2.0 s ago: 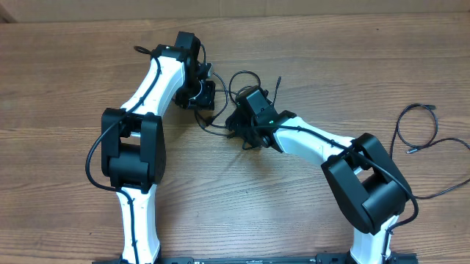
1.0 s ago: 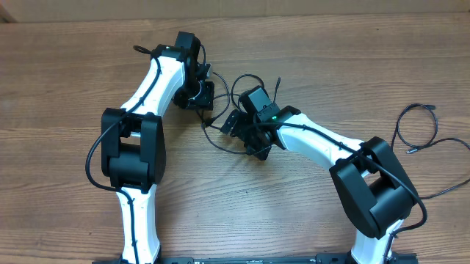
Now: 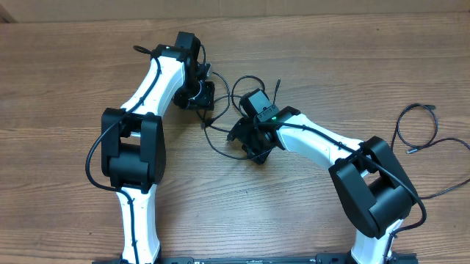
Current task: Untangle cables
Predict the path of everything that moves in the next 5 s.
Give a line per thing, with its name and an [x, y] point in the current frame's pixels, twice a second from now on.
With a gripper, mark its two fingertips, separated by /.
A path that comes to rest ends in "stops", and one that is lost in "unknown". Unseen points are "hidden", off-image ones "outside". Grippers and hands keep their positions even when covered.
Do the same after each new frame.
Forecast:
robot's left gripper: [199, 108]/[213, 108] [204, 108]/[208, 108] [206, 108]/[206, 108] [206, 108]/[206, 108] [206, 107]/[206, 107] [206, 107]/[206, 107] [206, 107]/[206, 107] [206, 107]/[206, 107] [206, 108]/[208, 108] [214, 108]/[216, 108] [215, 108]/[215, 108]
robot's right gripper: [231, 142]/[249, 157] [232, 142]/[249, 157] [232, 142]/[249, 157] [231, 142]/[246, 155] [231, 143]/[246, 154] [238, 122]/[248, 132] [238, 124]/[246, 134] [243, 128]/[245, 131] [253, 138]/[253, 138] [247, 135]/[255, 141] [249, 135]/[254, 139]

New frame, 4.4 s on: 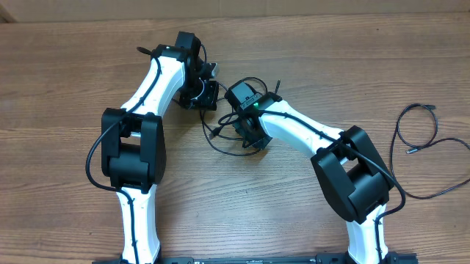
black cable 1: [244, 109] [242, 107] [241, 105] [239, 103] [239, 103] [239, 103] [239, 103] [239, 103] [239, 103] [239, 103] [241, 95]
robot's left gripper: [214, 108]/[215, 108] [215, 108]/[215, 108] [208, 106]/[210, 106] [193, 105]/[211, 100] stops
robot's right gripper: [247, 135]/[255, 141] [248, 134]/[255, 139] [249, 136]/[249, 136] [239, 99]/[239, 99] [240, 71]/[268, 81] [255, 103]/[263, 106] [251, 103]/[262, 107] [253, 110]/[260, 113] [253, 112]/[258, 114] [255, 115]/[257, 116] [255, 116]/[255, 116]

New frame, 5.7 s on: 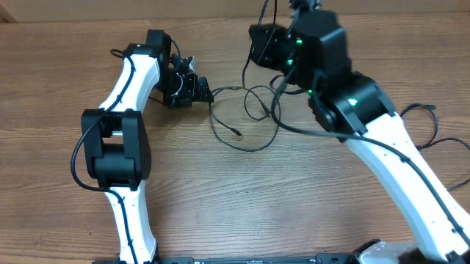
black cable 1: [255, 48] [295, 40] [295, 45] [285, 46] [275, 47] [273, 38] [330, 43] [400, 84] [453, 125] [426, 125] [399, 126]
black cable 2: [248, 115] [279, 111] [271, 108] [267, 106] [263, 105] [253, 104] [250, 106] stops
robot's left gripper: [192, 105]/[213, 100] [201, 107]/[226, 103] [226, 112]/[238, 114] [236, 109]/[237, 119] [244, 101]/[246, 109] [214, 106]/[230, 108] [209, 108]/[229, 109] stops
robot's right gripper: [257, 27]/[257, 27] outside outside outside outside outside outside outside [466, 79]/[466, 79] [398, 104]/[398, 105] [382, 96]/[402, 123]

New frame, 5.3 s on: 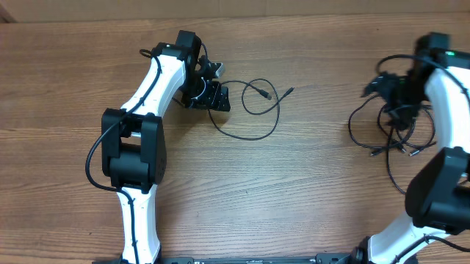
black cable 2: [248, 107] [248, 107] [248, 107] [248, 107] [248, 107] [242, 110] [238, 112] [235, 114] stops
robot's left gripper: [209, 107]/[229, 109] [200, 108]/[221, 108] [180, 110]/[199, 106] [168, 112]/[197, 103] [173, 108]/[190, 103] stops
robot's right gripper: [361, 98]/[384, 122] [291, 103]/[318, 114] [251, 100]/[273, 101] [242, 89]/[267, 85] [233, 110]/[256, 103] [210, 130]/[232, 119] [207, 135]/[223, 126] [211, 138]/[218, 133] [212, 143]/[214, 142] stops

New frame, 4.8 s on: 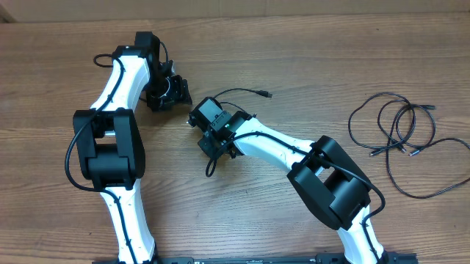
black cable 2: [232, 116] [232, 118] [232, 120] [233, 120] [234, 120] [234, 120] [234, 120] [237, 121] [240, 122] stops
robot's right gripper: [211, 144]/[211, 144] [210, 140]/[216, 135] [228, 120]/[248, 111] [233, 126]/[256, 116] [237, 127]/[262, 122] [239, 120]/[261, 124] [231, 113]/[259, 125] [250, 126]/[251, 127] [271, 136]/[271, 136] [274, 139]/[288, 143] [272, 136]/[288, 141]

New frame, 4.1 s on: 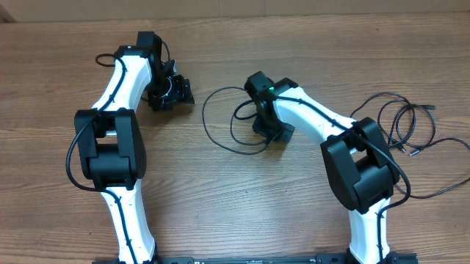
black cable 2: [241, 122] [242, 122] [243, 123] [245, 123] [245, 125] [267, 94] [323, 125] [323, 131] [326, 133] [330, 132] [330, 132]
robot's left gripper: [173, 108]/[193, 102] [174, 108]/[194, 102] [174, 108]/[194, 102] [174, 108]/[195, 102] [174, 108]/[195, 102] [174, 108]/[195, 102] [174, 108]/[195, 102] [174, 108]/[195, 102] [170, 109]/[199, 101] [170, 110]/[199, 101] [178, 110]/[206, 104]
robot's right gripper: [275, 138]/[275, 138] [273, 139]/[291, 144] [273, 136]/[287, 141] [281, 135]/[281, 135] [278, 136]/[278, 136] [311, 73]/[311, 73] [396, 97]/[397, 97] [364, 114]/[388, 142] [321, 111]/[344, 136] [280, 103]/[306, 121] [255, 105]/[274, 110]

